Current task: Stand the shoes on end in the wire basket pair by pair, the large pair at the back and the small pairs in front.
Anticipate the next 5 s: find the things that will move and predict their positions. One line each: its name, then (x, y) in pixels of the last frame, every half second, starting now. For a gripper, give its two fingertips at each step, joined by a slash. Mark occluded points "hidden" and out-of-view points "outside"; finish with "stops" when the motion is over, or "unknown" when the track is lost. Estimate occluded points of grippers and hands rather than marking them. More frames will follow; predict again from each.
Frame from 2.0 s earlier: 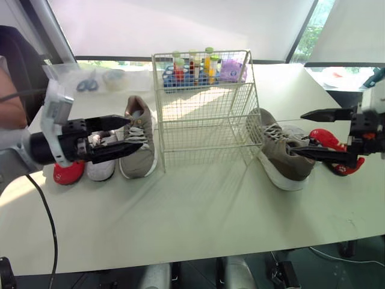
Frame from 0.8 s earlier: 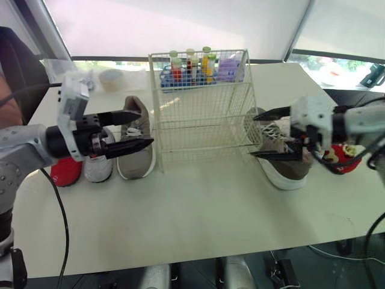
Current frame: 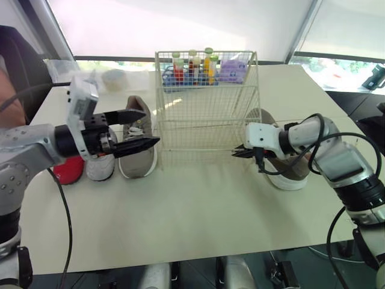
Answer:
white wire basket: (209, 110) (203, 116) stops
large grey sneaker: (280, 151) (280, 151) (280, 151) (280, 151) (280, 151) (279, 150) (277, 150) (275, 149) (304, 69) (242, 62) (221, 66)
left gripper: (146, 114)/(161, 138) (148, 110)/(162, 135) (148, 110)/(162, 134) (152, 111)/(165, 136) (159, 112)/(171, 136) (162, 111)/(173, 136) (162, 111)/(174, 136) (162, 110)/(174, 135) (163, 94)/(175, 118) (145, 65)/(157, 76) (142, 62)/(153, 66)
right gripper: (233, 149)/(232, 155) (232, 154)/(229, 160) (230, 152)/(227, 160) (265, 116)/(252, 141) (303, 128)/(282, 150) (300, 149)/(282, 165) (296, 151)/(282, 163) (297, 151)/(287, 157) (339, 73)/(328, 78) (291, 57)/(283, 69) (284, 45)/(270, 71)

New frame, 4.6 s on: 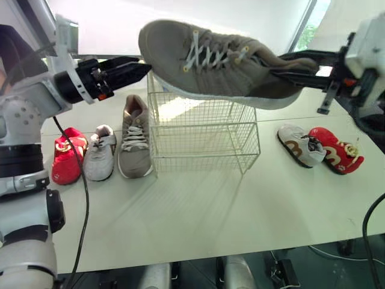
large grey sneaker: (225, 66) (220, 66) (215, 66) (212, 40) (218, 34) (220, 34) (222, 31) (224, 33) (229, 43) (233, 52) (231, 61)
small red shoe: (337, 152) (337, 152) (337, 152) (337, 152) (337, 152) (336, 151) (332, 149) stops
left gripper: (140, 59)/(152, 66) (143, 63)/(154, 65) (145, 66)/(155, 65) (141, 52)/(150, 47) (147, 50)/(155, 45) (146, 61)/(155, 58) (142, 77)/(153, 81) (140, 87)/(153, 96) (141, 88)/(154, 100) (137, 87)/(152, 101) (118, 81)/(137, 91)
right gripper: (277, 57)/(269, 72) (286, 42)/(270, 71) (295, 28)/(271, 70) (286, 55)/(268, 74) (244, 51)/(235, 54) (244, 30)/(239, 23) (248, 17)/(243, 11) (248, 17)/(243, 14) (241, 37)/(237, 41) (238, 52)/(234, 64) (248, 48)/(244, 72)

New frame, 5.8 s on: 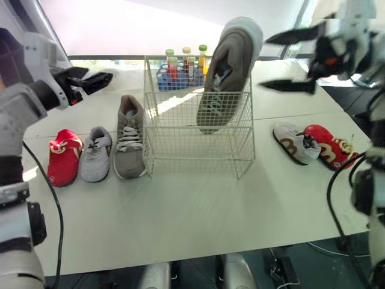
large grey sneaker: (131, 139) (133, 138) (131, 132) (117, 69) (139, 24) (174, 28) (182, 54) (191, 79) (191, 78) stops
left gripper: (88, 70)/(113, 75) (108, 97)/(130, 102) (115, 104)/(128, 109) (91, 40)/(101, 42) (111, 0)/(123, 0) (148, 6)/(165, 11) (152, 22)/(179, 37) (157, 38)/(194, 63) (147, 71)/(178, 84) (152, 82)/(174, 98) (171, 102)/(183, 123)
right gripper: (265, 42)/(259, 84) (244, 52)/(232, 102) (234, 57)/(221, 109) (230, 57)/(217, 108) (228, 58)/(215, 107) (228, 59)/(214, 109) (228, 61)/(213, 111) (227, 63)/(211, 114) (241, 62)/(224, 108) (283, 80)/(262, 112) (313, 129)/(290, 142)

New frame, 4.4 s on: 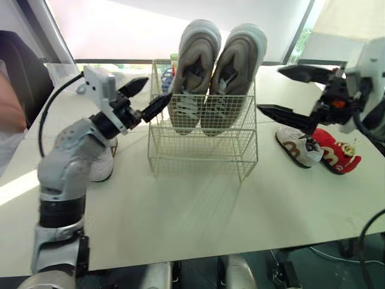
small white shoe: (298, 147) (298, 147) (298, 147) (296, 143) (275, 131) (243, 114) (211, 97) (201, 77) (205, 55) (204, 39) (203, 39)
left gripper: (149, 78)/(172, 93) (167, 98)/(182, 118) (176, 107)/(188, 131) (177, 105)/(191, 129) (175, 98)/(189, 117) (171, 89)/(185, 101) (167, 80)/(180, 85) (166, 68)/(177, 68) (166, 53)/(175, 49) (166, 42)/(174, 37) (166, 42)/(174, 36)
right gripper: (277, 70)/(257, 106) (307, 119)/(285, 136) (313, 141)/(293, 153) (307, 141)/(294, 150) (288, 129)/(278, 139) (258, 110)/(250, 126) (229, 92)/(222, 113) (224, 80)/(217, 99) (235, 74)/(227, 84) (225, 46)/(217, 45) (217, 46)/(211, 42)

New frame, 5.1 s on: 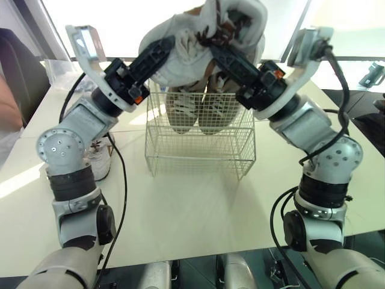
small white shoe: (203, 40) (215, 65) (226, 91) (230, 110) (226, 119) (225, 122) (225, 122) (225, 122) (226, 121) stops
small white shoe: (97, 154) (97, 154) (97, 154) (97, 154) (97, 154) (97, 154) (97, 154) (96, 154) (111, 141) (136, 118) (161, 96)
left gripper: (167, 42)/(174, 37) (160, 61)/(171, 62) (154, 81)/(167, 86) (154, 88)/(168, 96) (157, 88)/(172, 97) (109, 99)/(130, 105) (83, 120)/(108, 123) (91, 131)/(109, 134) (107, 118)/(120, 120) (130, 94)/(142, 94) (152, 71)/(164, 69)
right gripper: (216, 47)/(210, 44) (222, 68)/(218, 70) (229, 90)/(227, 96) (229, 103)/(227, 116) (247, 92)/(241, 119) (248, 77)/(242, 119) (236, 74)/(231, 123) (235, 74)/(230, 124) (236, 72)/(230, 122) (235, 72)/(229, 121) (235, 71)/(228, 119)

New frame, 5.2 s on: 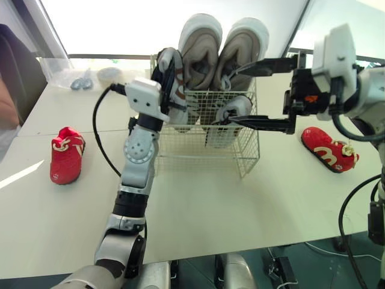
white wire basket: (203, 117) (202, 117) (200, 118) (199, 118) (197, 118) stops
large grey sneaker: (235, 76) (234, 76) (233, 77) (232, 78) (230, 77) (227, 77) stops
large grey sneaker: (194, 73) (194, 73) (193, 73) (192, 73) (190, 73) (187, 73) stops
small white shoe: (229, 121) (228, 122) (226, 123) (224, 125) (222, 124) stops
small white shoe: (171, 87) (169, 98) (167, 108) (165, 119) (163, 119) stops
small red shoe: (329, 150) (329, 150) (329, 150) (329, 150) (327, 148) (324, 146) (326, 124) (331, 87) (252, 48) (203, 74) (192, 87)
left gripper: (161, 61)/(173, 58) (155, 68)/(173, 71) (148, 74)/(172, 84) (142, 80)/(171, 96) (155, 97)/(175, 118) (168, 114)/(179, 140) (171, 113)/(180, 140) (167, 101)/(179, 124) (166, 70)/(173, 83) (163, 69)/(174, 80) (164, 82)/(175, 86)
right gripper: (235, 71)/(228, 119) (242, 75)/(234, 119) (250, 78)/(240, 120) (258, 82)/(247, 121) (291, 107)/(277, 136) (325, 132)/(307, 150) (343, 124)/(326, 135) (351, 93)/(339, 100) (287, 52)/(278, 68) (236, 69)/(232, 88) (221, 73)/(218, 101)

